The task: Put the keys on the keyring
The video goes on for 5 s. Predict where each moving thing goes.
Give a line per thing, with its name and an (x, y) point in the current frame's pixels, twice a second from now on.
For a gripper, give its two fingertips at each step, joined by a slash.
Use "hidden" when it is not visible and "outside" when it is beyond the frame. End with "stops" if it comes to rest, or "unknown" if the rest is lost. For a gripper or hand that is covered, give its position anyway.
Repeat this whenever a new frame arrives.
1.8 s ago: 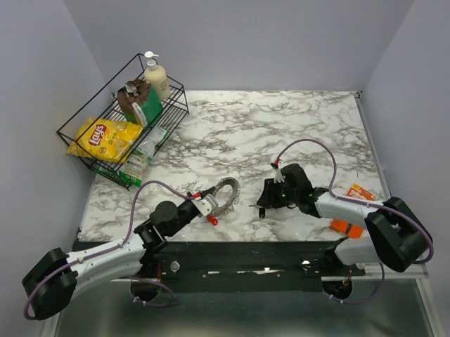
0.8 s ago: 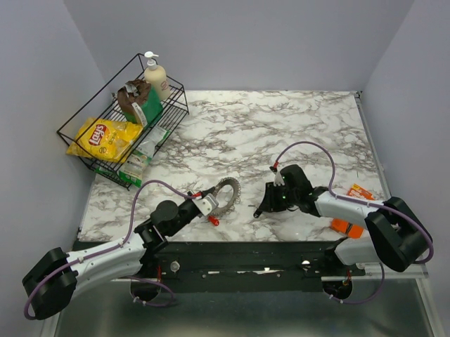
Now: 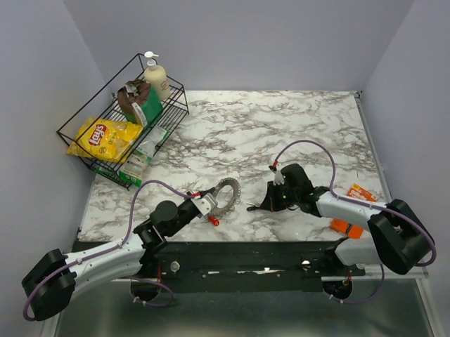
key with black tag: (252, 208) (250, 202) (247, 195) (234, 197) (227, 198) (225, 197) stops
robot's left gripper: (215, 188)/(215, 188) (216, 188)/(216, 188) (218, 188)/(218, 188) (221, 187)/(221, 187) (223, 188)/(223, 188) (223, 188)/(223, 188) (224, 188)/(224, 188) (223, 187)/(223, 187) (222, 187)/(222, 187) (221, 188)/(221, 188) (212, 178)/(223, 192)
robot's right gripper: (261, 206)/(261, 206) (257, 200)/(257, 200) (248, 191)/(248, 191) (235, 192)/(235, 192) (225, 195)/(225, 195) (226, 191)/(226, 191) stops

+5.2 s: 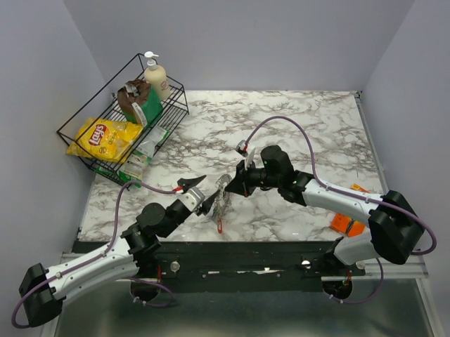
robot's left gripper: (207, 176)/(220, 189) (207, 175)/(220, 188) (215, 175)/(227, 191) (220, 175)/(230, 193) (215, 184)/(220, 201) (218, 185)/(220, 199) (221, 179)/(222, 191) (223, 182)/(224, 191) (223, 183)/(223, 190) (223, 186)/(224, 191) (223, 191)/(223, 192)

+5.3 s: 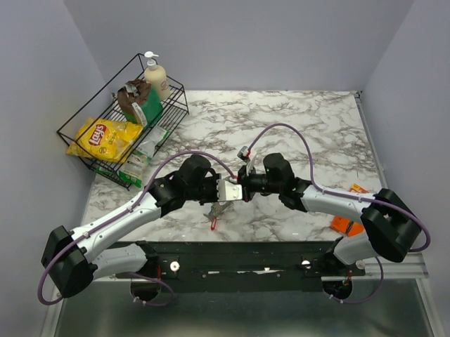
large metal keyring with colored key tags: (222, 200) (224, 198) (228, 193) (238, 190) (243, 195) (245, 197) (244, 198) (243, 199) stops
key with black tag: hidden hidden hidden (237, 192) (241, 196) (242, 197) (243, 198) stops
robot's left gripper: (223, 192)/(223, 192) (224, 190)/(224, 190) (227, 185)/(227, 185) (237, 186)/(237, 186) (242, 189)/(242, 189) (244, 190)/(244, 190) (243, 192)/(243, 192) stops
robot's right gripper: (225, 193)/(225, 193) (227, 194)/(232, 186) (234, 192)/(240, 181) (241, 195)/(244, 184) (243, 199)/(244, 188) (243, 199)/(244, 190) (246, 195)/(248, 187) (244, 198)/(245, 190) stops

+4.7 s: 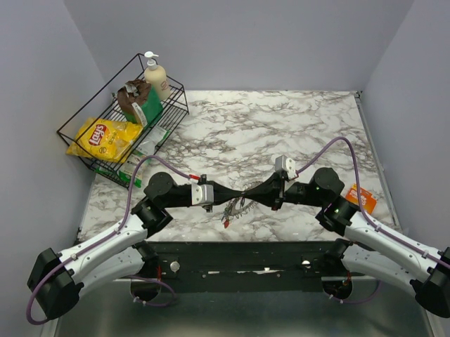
large metal keyring with colored key tags: (243, 201) (242, 201) (241, 206) (240, 205) (241, 209) (241, 210) (241, 208) (242, 205) (243, 205) (243, 205) (245, 200)
robot's left gripper: (245, 194)/(245, 194) (244, 195)/(244, 195) (243, 197)/(243, 197) (243, 197)/(243, 197) (243, 198)/(243, 198) (243, 197)/(243, 197) (237, 177)/(238, 197) (240, 177)/(240, 193) (240, 187)/(239, 198) (243, 189)/(243, 195) (244, 191)/(244, 191)
robot's right gripper: (243, 194)/(243, 194) (245, 196)/(246, 189) (244, 198)/(245, 189) (244, 201)/(245, 192) (242, 198)/(242, 198) (243, 198)/(243, 198) (242, 195)/(242, 195) (242, 191)/(242, 191) (243, 193)/(243, 193) (244, 192)/(244, 192) (246, 189)/(247, 185)

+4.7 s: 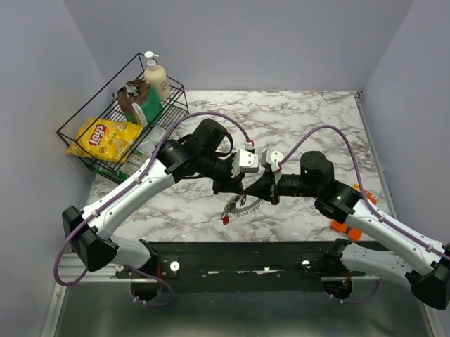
large metal keyring with colored key tags: (243, 204) (247, 197) (250, 190) (251, 187) (248, 189) (247, 191) (247, 192) (247, 193) (247, 193) (259, 193) (268, 197)
key with black tag: (243, 200) (245, 197) (247, 193) (248, 192) (247, 195) (243, 198) (243, 199) (246, 198) (248, 193) (262, 195) (263, 194)
robot's left gripper: (244, 192)/(244, 192) (243, 192)/(243, 192) (247, 186)/(247, 186) (248, 184)/(248, 184) (251, 188)/(251, 188) (253, 188)/(253, 188) (255, 188)/(255, 188) (252, 186)/(252, 186) (253, 184)/(253, 184) (267, 187)/(267, 187) (264, 183)/(264, 183)
robot's right gripper: (244, 191)/(244, 191) (247, 189)/(250, 179) (250, 191)/(253, 181) (251, 190)/(253, 182) (250, 188)/(250, 186) (249, 189)/(249, 189) (247, 190)/(247, 190) (253, 192)/(257, 182) (260, 188)/(271, 172) (264, 184)/(277, 169) (264, 183)/(278, 169)

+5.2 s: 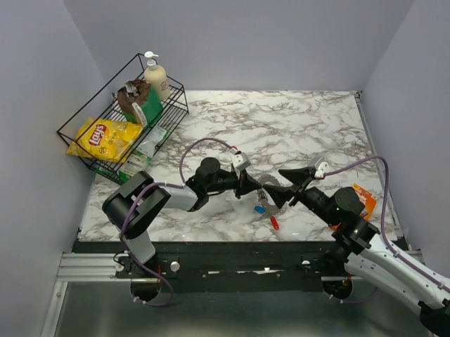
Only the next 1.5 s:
robot's left gripper: (261, 184)/(261, 184) (247, 173)/(254, 180) (225, 157)/(241, 168) (204, 161)/(224, 166)

